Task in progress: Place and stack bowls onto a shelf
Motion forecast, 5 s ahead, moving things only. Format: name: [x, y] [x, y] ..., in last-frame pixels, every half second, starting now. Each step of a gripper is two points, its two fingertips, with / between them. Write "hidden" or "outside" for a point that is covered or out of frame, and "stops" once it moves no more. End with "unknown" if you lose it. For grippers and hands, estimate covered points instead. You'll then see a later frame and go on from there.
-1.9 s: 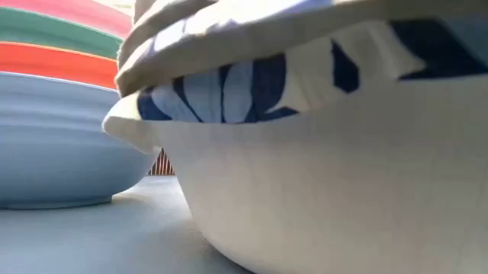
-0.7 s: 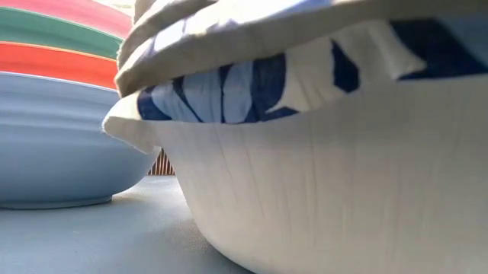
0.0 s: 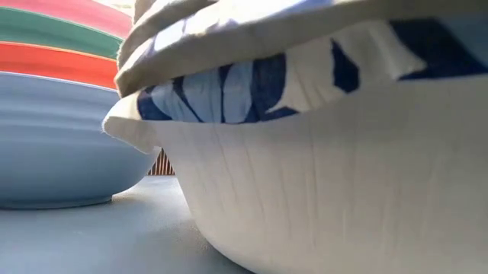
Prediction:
white paper bowl with blue pattern: [335, 156] [335, 156] [335, 156] [335, 156] [335, 156] [335, 156] [335, 156] [335, 156] [335, 156] [345, 150] [356, 151]
white paper bowl with blue pattern: [332, 114] [332, 114] [332, 114] [332, 114] [332, 114] [332, 114] [332, 114] [332, 114] [332, 114] [340, 108] [348, 109]
white paper bowl with blue pattern: [320, 80] [320, 80] [320, 80] [320, 80] [320, 80] [320, 80] [320, 80] [320, 80] [320, 80] [332, 74] [343, 75]
white paper bowl with blue pattern: [313, 49] [313, 49] [313, 49] [313, 49] [313, 49] [313, 49] [313, 49] [313, 49] [313, 49] [330, 46] [346, 46]

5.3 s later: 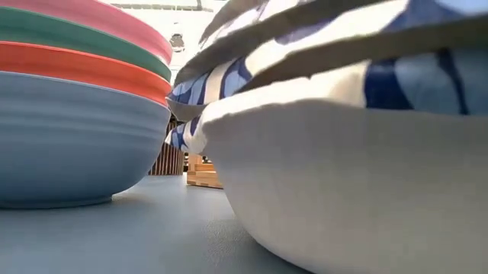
white paper bowl with blue pattern: [342, 84] [341, 78] [340, 71] [338, 76] [338, 80] stops
white paper bowl with blue pattern: [345, 53] [339, 43] [333, 33] [340, 41] [345, 49] stops
black robot gripper: outside outside outside outside outside outside outside outside outside [248, 49]/[278, 30] [244, 64]/[274, 45]

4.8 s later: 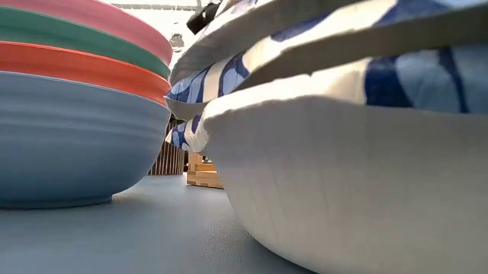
white paper bowl with blue pattern: [357, 164] [357, 164] [357, 164] [356, 164] [352, 163] [342, 158] stops
white paper bowl with blue pattern: [347, 118] [347, 118] [347, 118] [347, 118] [344, 118] [337, 116] stops
white paper bowl with blue pattern: [338, 80] [338, 80] [338, 80] [337, 80] [331, 79] [309, 78] stops
white paper bowl with blue pattern: [345, 49] [345, 49] [345, 48] [343, 46] [340, 38] hidden hidden hidden hidden hidden hidden
black robot gripper: [244, 61]/[274, 42] [244, 69]/[274, 50] [248, 67]/[272, 52] [255, 65]/[267, 57] outside outside outside outside outside outside outside

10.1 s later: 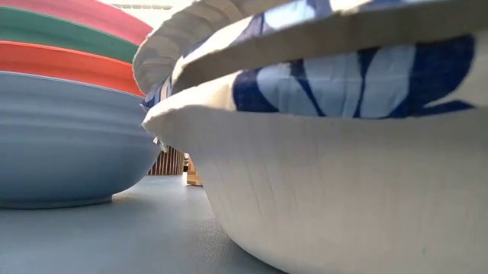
white paper bowl with blue pattern: [342, 158] [332, 144] [323, 133] [326, 143] stops
white paper bowl with blue pattern: [337, 116] [328, 104] [318, 98] [319, 113] stops
white paper bowl with blue pattern: [309, 78] [309, 78] [294, 46] [282, 23] hidden hidden hidden hidden hidden hidden hidden

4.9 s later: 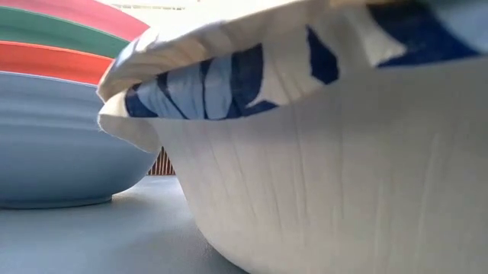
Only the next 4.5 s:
white paper bowl with blue pattern: [326, 143] [326, 143] [326, 143] [326, 143] [326, 143] [326, 143] [329, 138] [325, 142] [317, 135] [314, 151]
white paper bowl with blue pattern: [319, 113] [319, 113] [319, 113] [319, 113] [319, 113] [319, 113] [323, 116] [320, 123] [311, 114] [317, 108]
black robot gripper: outside outside outside outside outside outside [255, 65]/[282, 49] [259, 72]/[274, 61] outside [288, 57]/[299, 53]

